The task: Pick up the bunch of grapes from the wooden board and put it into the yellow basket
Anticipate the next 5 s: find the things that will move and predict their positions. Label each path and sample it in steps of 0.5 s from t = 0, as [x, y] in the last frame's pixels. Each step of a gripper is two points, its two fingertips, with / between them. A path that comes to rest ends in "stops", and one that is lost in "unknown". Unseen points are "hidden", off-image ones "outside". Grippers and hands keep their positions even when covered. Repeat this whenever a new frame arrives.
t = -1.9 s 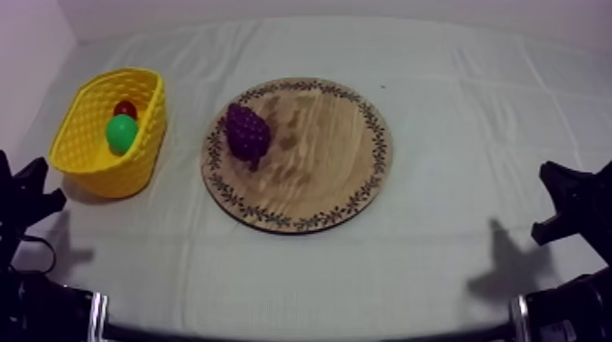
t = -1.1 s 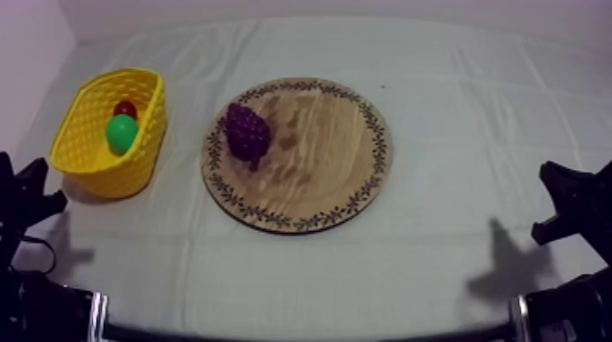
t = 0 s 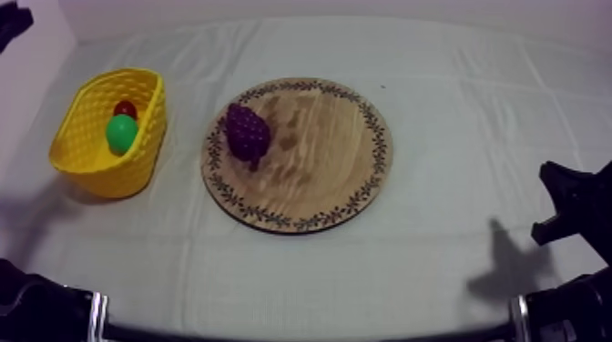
robot's left gripper: [33, 28]/[33, 28] outside [148, 15]/[148, 15] [174, 65]/[182, 65] [151, 81]/[218, 81] [157, 103]/[227, 103] [181, 132]/[248, 134] [201, 137]/[265, 140] [216, 139]/[277, 140] [225, 136]/[280, 137] [233, 132]/[273, 133]

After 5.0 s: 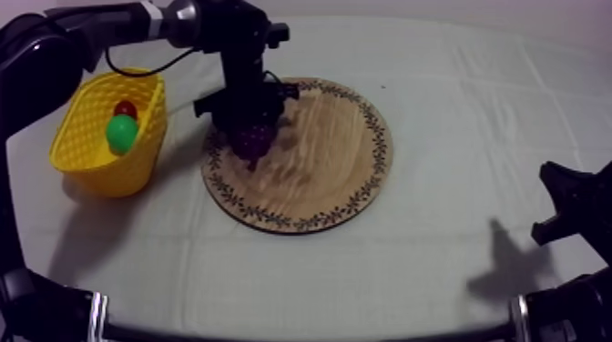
purple bunch of grapes: [250, 134] [230, 129] [152, 104] [105, 101] [82, 112] [92, 135] [99, 142] [106, 149] [110, 153] stops
robot's left gripper: [233, 132]/[273, 133] [215, 120]/[258, 122] [146, 103]/[192, 103] [71, 69]/[113, 64] [76, 121]/[116, 119] [79, 129]/[120, 126] [71, 117]/[128, 108] [60, 86]/[87, 78] [29, 72]/[29, 72] [5, 106]/[5, 106] [14, 141]/[14, 141]

